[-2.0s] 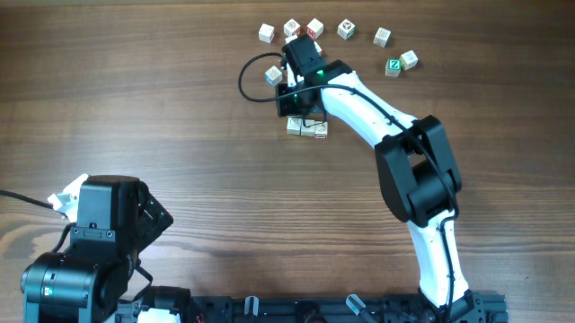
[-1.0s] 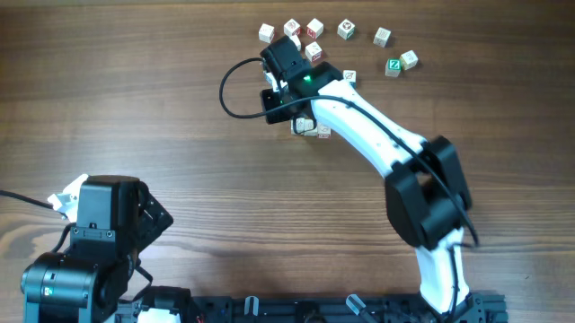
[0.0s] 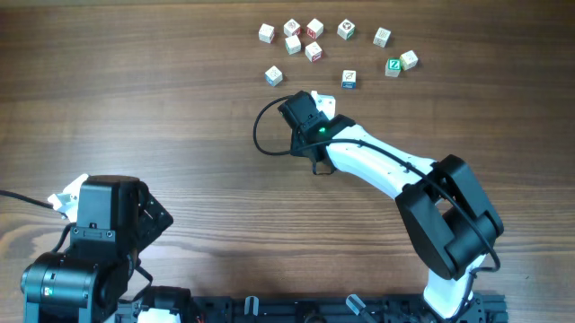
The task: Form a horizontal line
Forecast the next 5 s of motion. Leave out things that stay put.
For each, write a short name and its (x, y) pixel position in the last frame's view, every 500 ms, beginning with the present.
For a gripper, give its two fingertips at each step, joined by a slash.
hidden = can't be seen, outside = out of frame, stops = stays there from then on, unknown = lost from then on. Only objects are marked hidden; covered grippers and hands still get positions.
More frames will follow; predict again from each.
robot's right gripper: (313, 141)/(313, 141) (311, 141)/(311, 141) (308, 138)/(309, 138) (308, 137)/(309, 137) (317, 139)/(318, 139) (331, 142)/(331, 142) (327, 143)/(328, 143) (325, 142)/(326, 142) stops

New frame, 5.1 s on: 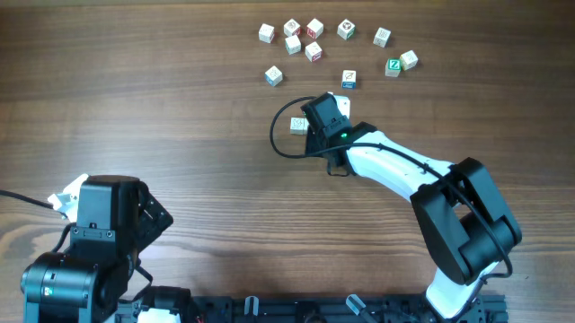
robot's right gripper: (324, 140)/(324, 140) (324, 140)/(324, 140) (324, 138)/(324, 138) (324, 137)/(324, 137) (324, 143)/(325, 143) (351, 129)/(351, 129) (337, 126)/(338, 126) (335, 127)/(335, 127) (333, 127)/(334, 127) (335, 121)/(335, 121) (335, 121)/(335, 121)

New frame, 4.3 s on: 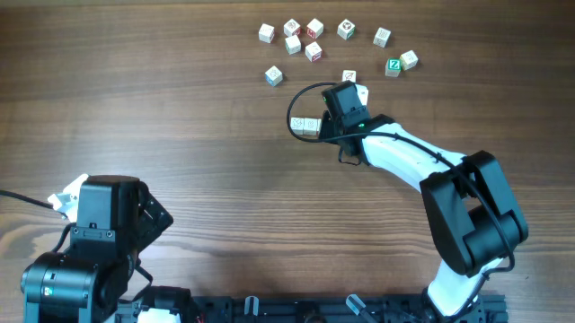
robot's right gripper: (336, 126)/(336, 126) (335, 121)/(335, 121) (332, 120)/(333, 120) (344, 125)/(344, 125) (371, 116)/(381, 119) (428, 184)/(478, 195) (428, 185)/(478, 196) (494, 222)/(537, 241) (499, 259)/(533, 288) outside (492, 169)/(525, 184)

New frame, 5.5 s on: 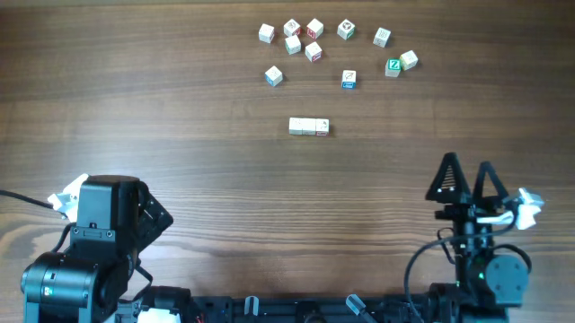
robot's left gripper: (94, 240)/(145, 204) (94, 240)/(145, 204) (94, 240)/(145, 204) (94, 240)/(145, 204) (94, 240)/(145, 204) (91, 250)/(143, 215) (75, 258)/(120, 222) (125, 189)/(158, 166) (126, 187)/(161, 165) (129, 181)/(174, 168) (129, 181)/(174, 168)
robot's right gripper: (448, 154)/(482, 162) (430, 159)/(465, 168) (422, 162)/(466, 165) stops

